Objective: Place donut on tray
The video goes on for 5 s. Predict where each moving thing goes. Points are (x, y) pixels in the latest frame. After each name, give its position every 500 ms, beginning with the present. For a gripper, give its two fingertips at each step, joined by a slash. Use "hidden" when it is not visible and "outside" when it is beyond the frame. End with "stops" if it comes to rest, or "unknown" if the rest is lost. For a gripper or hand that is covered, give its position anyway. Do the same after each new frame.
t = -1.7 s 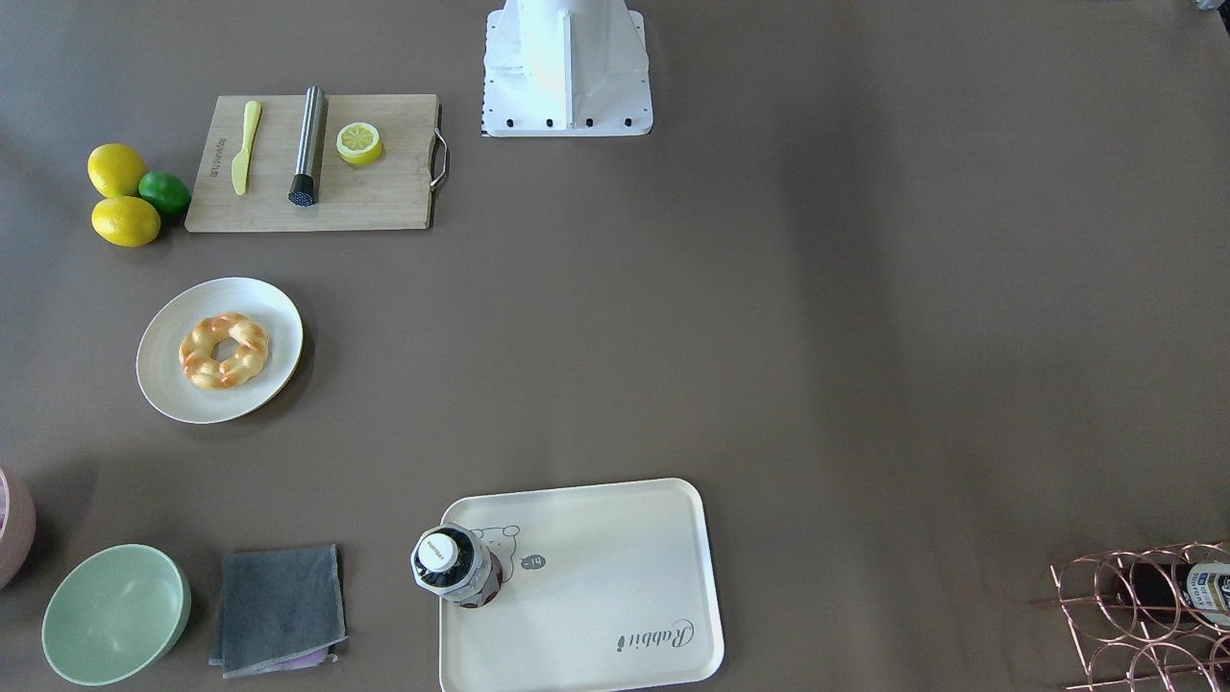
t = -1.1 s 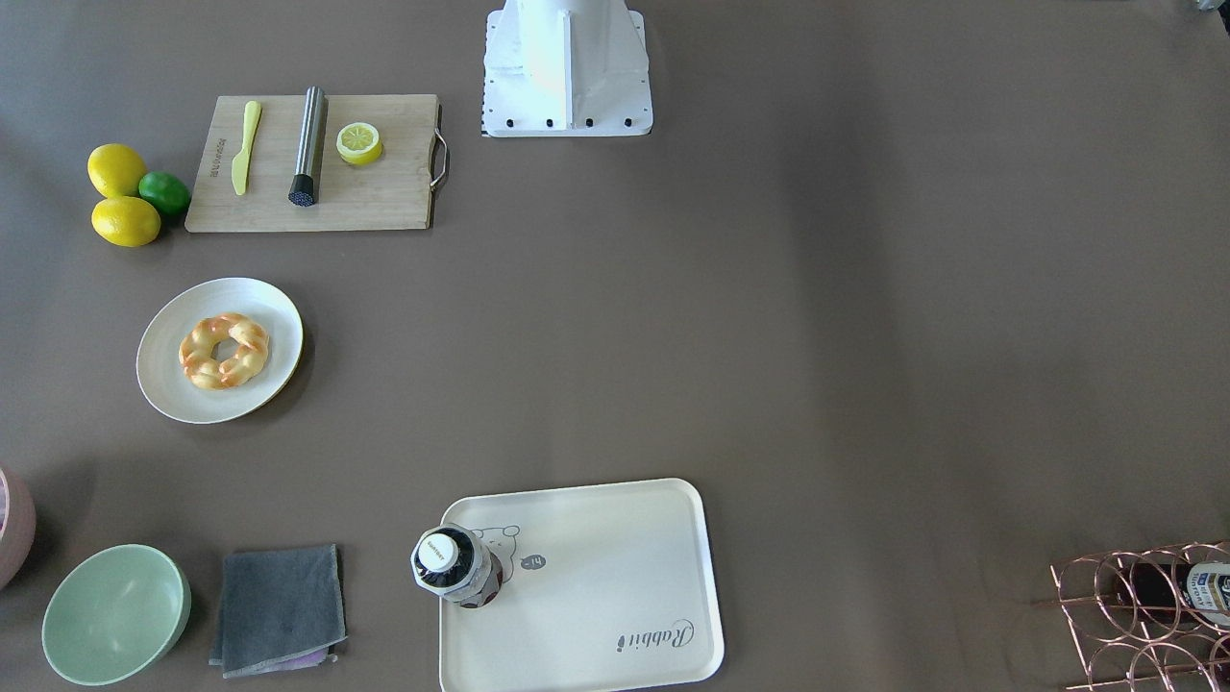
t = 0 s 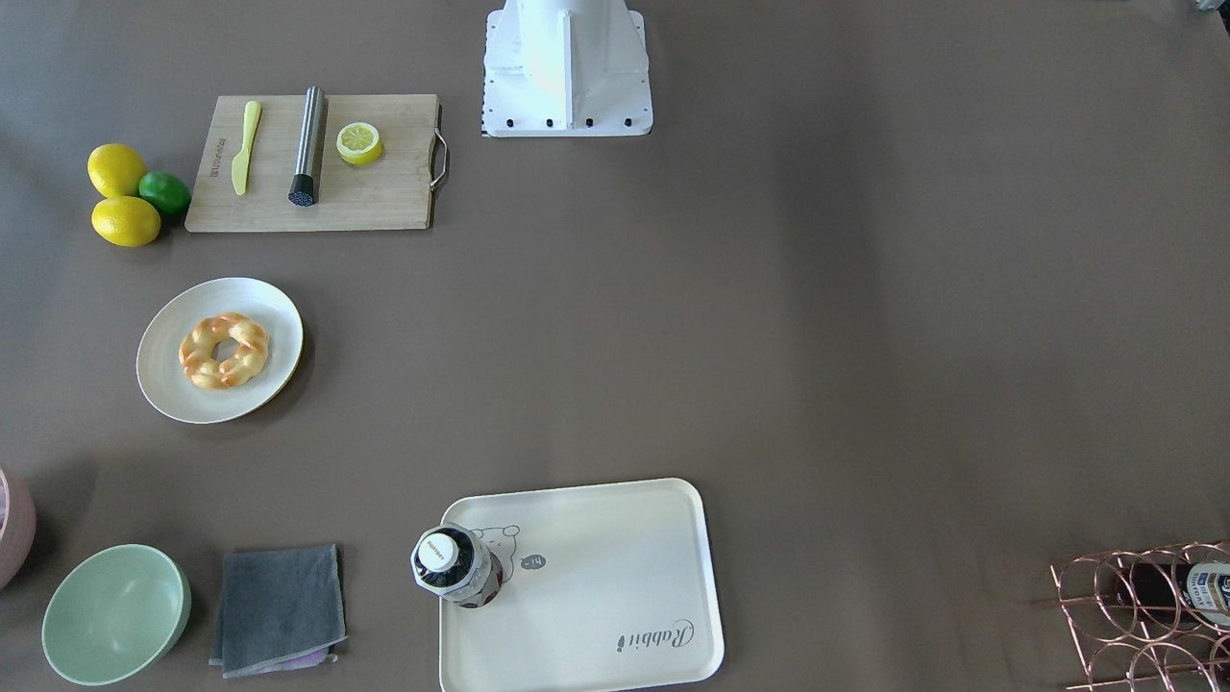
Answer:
white round plate: (219, 350) (219, 350) (219, 350) (219, 350) (219, 350) (219, 350) (228, 350) (250, 349) (273, 348) (328, 332) (420, 297)
golden braided donut: (225, 352) (225, 352) (225, 352) (225, 352) (225, 352) (225, 352) (234, 351) (256, 351) (278, 350) (332, 334) (423, 300)
robot's left gripper: outside outside outside outside outside outside outside outside outside (1207, 230)/(1134, 225) (950, 255)/(883, 250)
robot's right gripper: outside outside outside outside (74, 348)/(9, 364) (134, 359)/(99, 367) (161, 362)/(129, 369) (159, 366)/(152, 368) (200, 357)/(197, 358) (301, 312)/(298, 313) (423, 260)/(420, 261)

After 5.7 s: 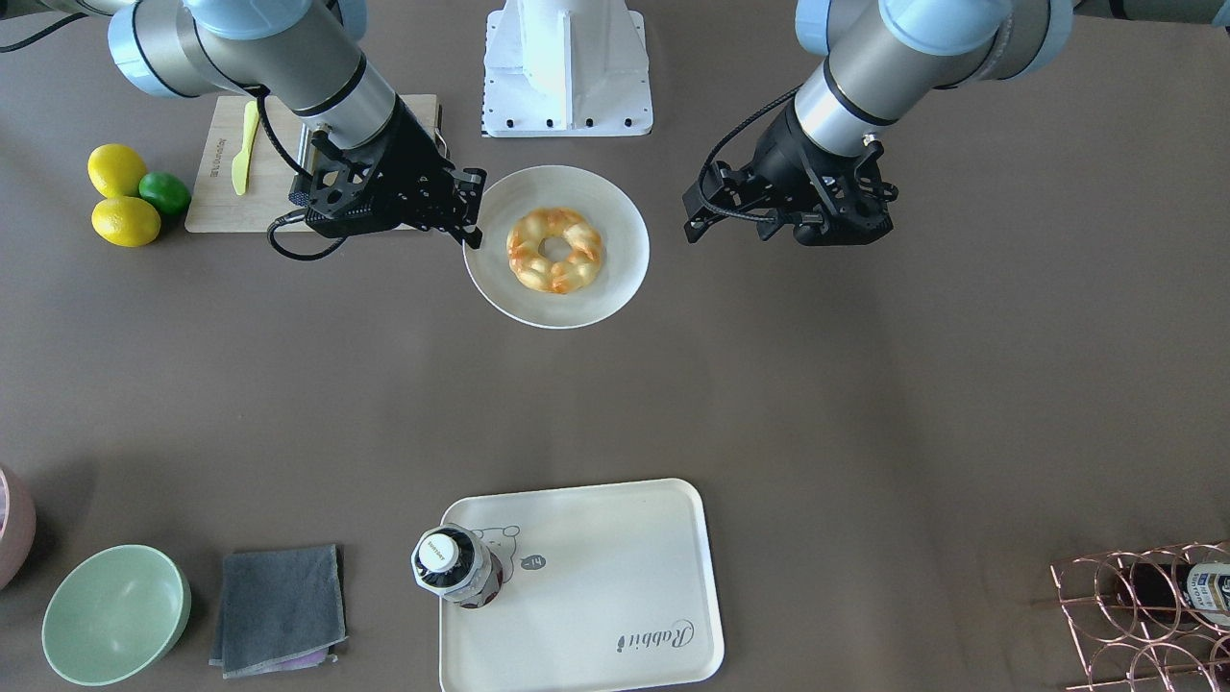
white round plate: (555, 246) (561, 242) (571, 241) (574, 240) (576, 240) (577, 239) (581, 245) (603, 299) (626, 457) (631, 566) (621, 581)
golden braided donut: (555, 250) (559, 246) (571, 244) (574, 244) (575, 244) (576, 243) (580, 249) (601, 303) (624, 462) (629, 571) (619, 585)
robot's left gripper: (754, 239)/(687, 240) (705, 238)/(645, 237) (693, 238)/(640, 238) (686, 235)/(639, 236) (674, 236)/(644, 237) (659, 238)/(656, 238) (663, 245)/(660, 246) (694, 319)/(691, 320) (715, 453)/(713, 454) (701, 517)/(699, 519) (681, 526)/(678, 528)
robot's right gripper: (475, 242)/(471, 243) (486, 237)/(482, 238) (491, 235)/(487, 235) (493, 234)/(489, 234) (494, 232)/(491, 232) (495, 228)/(492, 228) (500, 230)/(479, 232) (458, 229)/(394, 231) (376, 238)/(313, 237) (306, 237)/(240, 238) (280, 239)/(214, 238)

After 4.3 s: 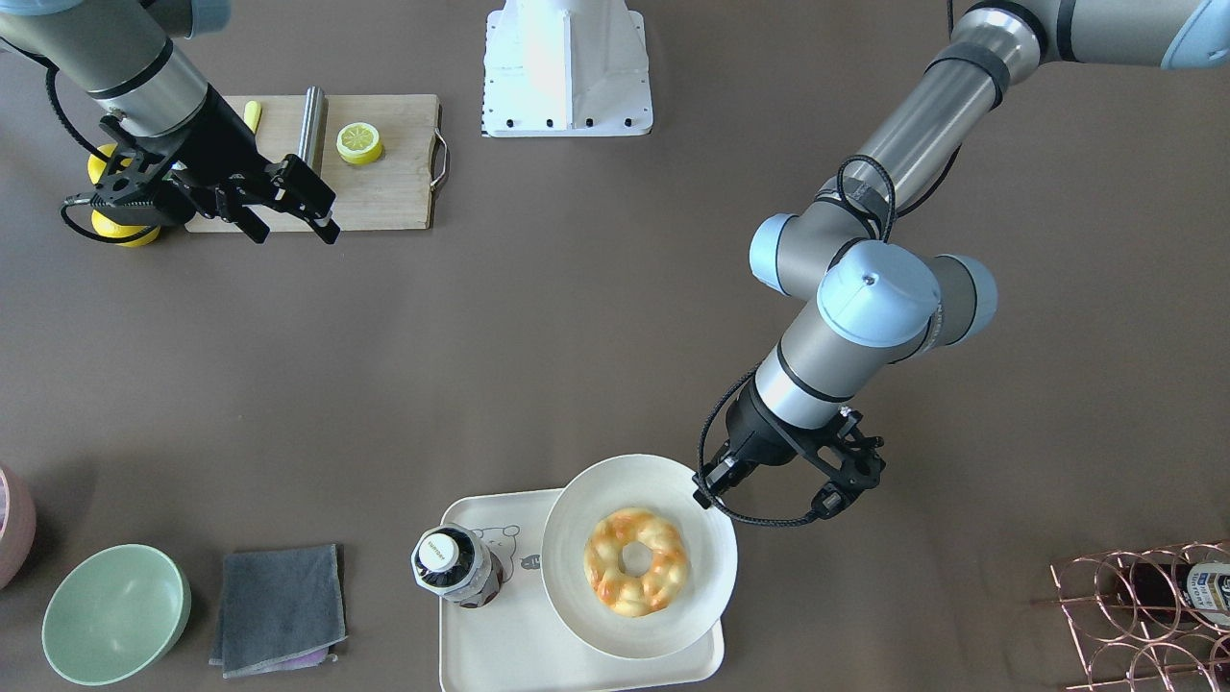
white round plate: (638, 556) (624, 579) (618, 581) stops
golden braided donut: (636, 561) (622, 583) (616, 585) stops
robot's left gripper: (706, 497)/(703, 499) (687, 524)/(685, 526) (677, 527)/(674, 528) (704, 500)/(665, 524) (867, 424)/(819, 442) (1106, 348)/(1058, 340) outside outside outside outside outside
robot's right gripper: (336, 238)/(272, 238) (290, 238)/(223, 239) (271, 241)/(204, 239) (256, 244)/(190, 241) (212, 253)/(142, 251) (66, 266)/outside outside outside outside outside outside

